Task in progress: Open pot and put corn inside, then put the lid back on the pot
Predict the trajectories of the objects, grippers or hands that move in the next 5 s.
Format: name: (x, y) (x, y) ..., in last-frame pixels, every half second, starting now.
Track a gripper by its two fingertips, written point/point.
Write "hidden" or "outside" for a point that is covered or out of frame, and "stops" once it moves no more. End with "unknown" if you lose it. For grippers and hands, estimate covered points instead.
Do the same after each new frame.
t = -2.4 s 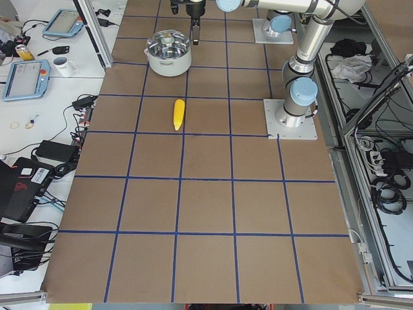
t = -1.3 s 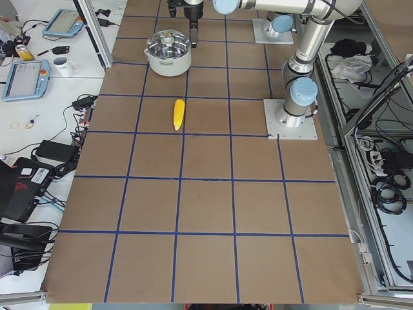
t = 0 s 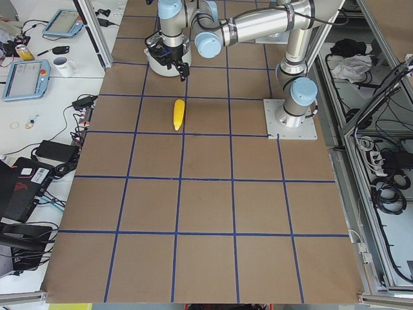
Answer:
yellow corn cob: (179, 114) (179, 114) (179, 114) (179, 114) (179, 114) (180, 114) (181, 114) (182, 114) (181, 102) (179, 85) (173, 67)
robot's left gripper: (183, 80)/(170, 69) (184, 90)/(167, 84) (183, 97)/(166, 96) (184, 102)/(168, 103) (189, 105)/(173, 108) (188, 109)/(172, 110) (192, 112)/(176, 113) (190, 114)/(179, 115) (189, 109)/(181, 109) (184, 78)/(177, 78) (185, 50)/(178, 49)
robot's right gripper: (160, 34)/(165, 26) (161, 39)/(165, 30) (163, 43)/(167, 34) (163, 42)/(166, 34) (164, 41)/(165, 36) (163, 37)/(164, 32) (173, 10)/(174, 5) outside outside stops

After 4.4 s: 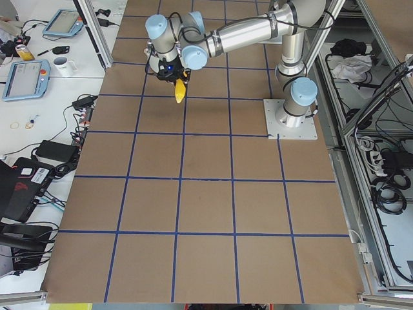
yellow corn cob: (180, 88) (174, 71) (168, 53) (164, 41) (163, 41) (166, 43) (168, 45) (170, 47) (171, 49) (172, 50) (172, 52)
robot's left gripper: (186, 86)/(178, 87) (185, 54)/(178, 54) (176, 42)/(169, 40) (165, 41)/(159, 39) (166, 41)/(160, 40) (170, 42)/(164, 41) (171, 43)/(166, 42) (174, 47)/(169, 46) (175, 50)/(169, 49) (176, 48)/(166, 47) (176, 37)/(165, 36)

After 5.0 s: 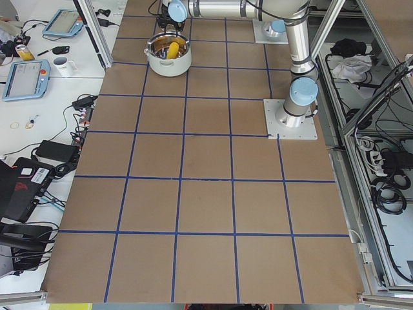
glass pot lid: hidden hidden (176, 24) (174, 27) (171, 33) (168, 39) (168, 41) stops
robot's left gripper: (176, 37)/(165, 36) (182, 29)/(170, 26) (181, 47)/(166, 42) (182, 62)/(169, 54) (176, 62)/(167, 50) (174, 55)/(168, 42) (175, 51)/(170, 38) (178, 54)/(173, 42) stops
robot's right gripper: outside outside (172, 10)/(174, 5) (169, 30)/(171, 25) (166, 36)/(168, 31) (164, 36)/(166, 31) (163, 38)/(165, 33) stops

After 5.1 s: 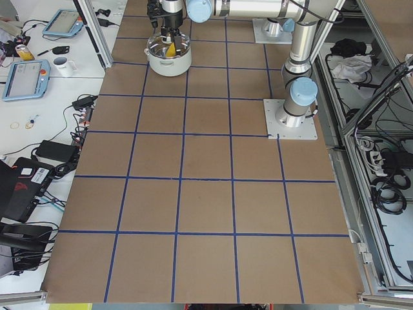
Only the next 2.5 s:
robot's right gripper: (164, 41)/(166, 36) (163, 40)/(165, 34) (172, 14)/(175, 5) outside outside outside

